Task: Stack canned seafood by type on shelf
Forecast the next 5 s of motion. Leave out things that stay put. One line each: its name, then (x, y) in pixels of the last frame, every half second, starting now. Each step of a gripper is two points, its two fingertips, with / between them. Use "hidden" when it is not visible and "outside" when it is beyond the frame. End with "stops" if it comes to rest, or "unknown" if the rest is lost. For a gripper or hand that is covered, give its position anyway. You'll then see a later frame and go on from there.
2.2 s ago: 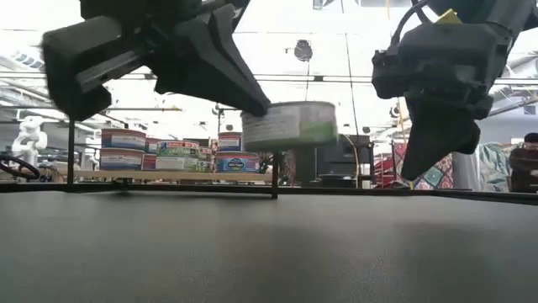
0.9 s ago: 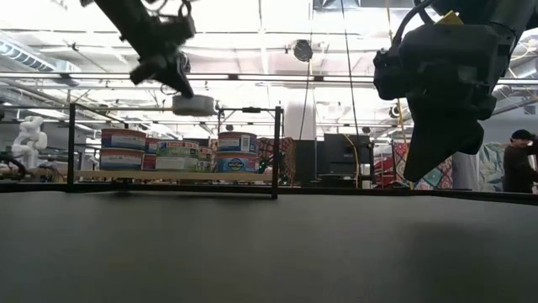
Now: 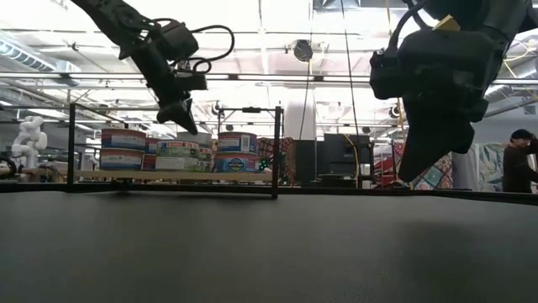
green and white tuna can: hidden hidden hidden hidden hidden (536, 208) (459, 202) (387, 198) (332, 196) (327, 196) (322, 195)
left gripper: (193, 135)/(197, 131) (195, 133)/(198, 129) (202, 98)/(205, 94) outside (208, 26)/(213, 17) (249, 54)/(254, 42) (295, 96)/(301, 84) (306, 133)/(317, 117) (296, 164)/(311, 143) (285, 175)/(301, 156) (273, 187)/(290, 169)
right gripper: (406, 182)/(398, 178) (406, 182)/(398, 178) (393, 147)/(386, 141) outside outside outside (481, 206)/(472, 201) (443, 199)/(435, 194) (380, 187)/(372, 183) (367, 183)/(360, 179) (355, 179)/(349, 176)

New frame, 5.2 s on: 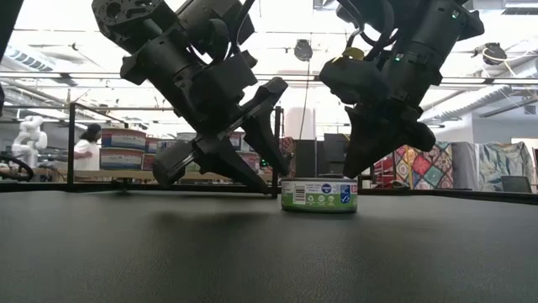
green and white tuna can: (319, 195) (323, 195) (317, 182) (309, 166) (294, 137) (246, 109) (203, 100) (177, 115) (177, 131) stops
left gripper: (269, 191)/(286, 174) (285, 197)/(299, 178) (284, 184)/(294, 168) (278, 166)/(285, 155) (265, 136)/(270, 128) (221, 103)/(227, 97) (184, 92)/(189, 87) (164, 108)/(168, 104) (166, 125)/(170, 121) (168, 127)/(172, 123) (169, 83)/(179, 77)
right gripper: (350, 178)/(344, 174) (350, 178)/(345, 174) (356, 157)/(350, 153) (363, 132)/(357, 127) (367, 116)/(361, 111) (367, 115)/(360, 110) (367, 115)/(360, 110) (367, 116)/(360, 111) (366, 117)/(358, 112) (362, 120)/(356, 115) (349, 102)/(343, 97)

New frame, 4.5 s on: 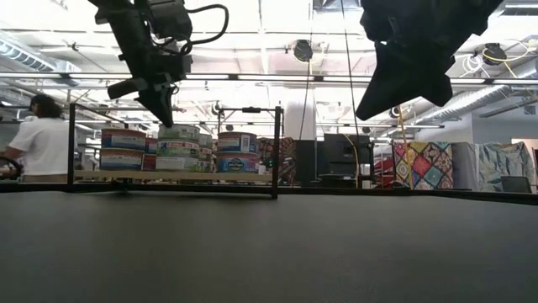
left gripper: (168, 127)/(172, 123) (169, 83)/(179, 77) (170, 39)/(186, 30) (159, 33)/(178, 7) (139, 33)/(154, 4) (124, 21)/(131, 12) (119, 39)/(125, 31) (113, 57)/(119, 50) stops
right gripper: (362, 120)/(356, 115) (349, 102)/(343, 97) (336, 83)/(330, 78) (324, 47)/(319, 41) (329, 28)/(325, 21) (358, 50)/(354, 43) (381, 68)/(377, 61) (403, 87)/(399, 80) (405, 106)/(400, 100) (406, 126)/(401, 120) (406, 134)/(402, 128)

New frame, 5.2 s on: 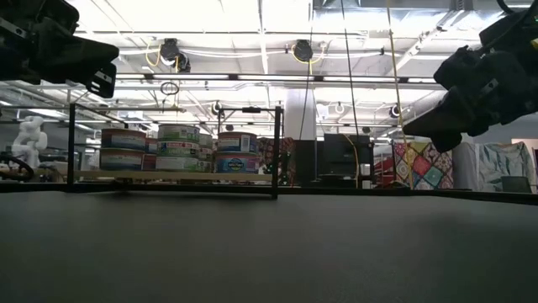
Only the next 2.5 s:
right gripper: (406, 134)/(402, 128) (409, 92)/(417, 105) (414, 101)/(411, 95) stops

